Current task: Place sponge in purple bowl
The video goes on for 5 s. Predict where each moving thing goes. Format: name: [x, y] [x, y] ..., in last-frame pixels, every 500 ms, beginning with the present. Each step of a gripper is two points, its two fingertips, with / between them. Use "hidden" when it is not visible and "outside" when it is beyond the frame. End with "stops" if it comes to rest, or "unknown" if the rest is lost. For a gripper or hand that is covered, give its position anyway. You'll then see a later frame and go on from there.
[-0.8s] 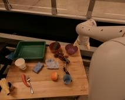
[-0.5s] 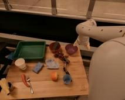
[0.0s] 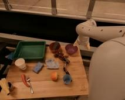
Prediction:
robot's right gripper: [75, 46]/[89, 49] [75, 46]/[89, 49] [75, 46]/[89, 49] [75, 46]/[89, 49] [72, 44]/[85, 47] [58, 42]/[71, 43] [51, 42]/[65, 43] [48, 47]/[62, 47] [39, 57]/[52, 56] [36, 58]/[49, 58] [34, 61]/[47, 60]

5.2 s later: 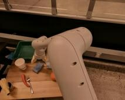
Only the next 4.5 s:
blue sponge: [38, 68] [38, 68] [38, 68] [37, 68] [41, 65] [49, 58] [55, 51] [56, 49] [64, 44] [71, 44]
robot's right gripper: [34, 62]/[47, 61] [32, 66]/[45, 65] [34, 67]/[45, 66] [38, 65]/[42, 65] [42, 62]/[43, 62] [53, 55]/[53, 55] [58, 48]/[59, 48] [59, 47]/[60, 48] [68, 43]/[69, 43] [75, 43]/[76, 44]

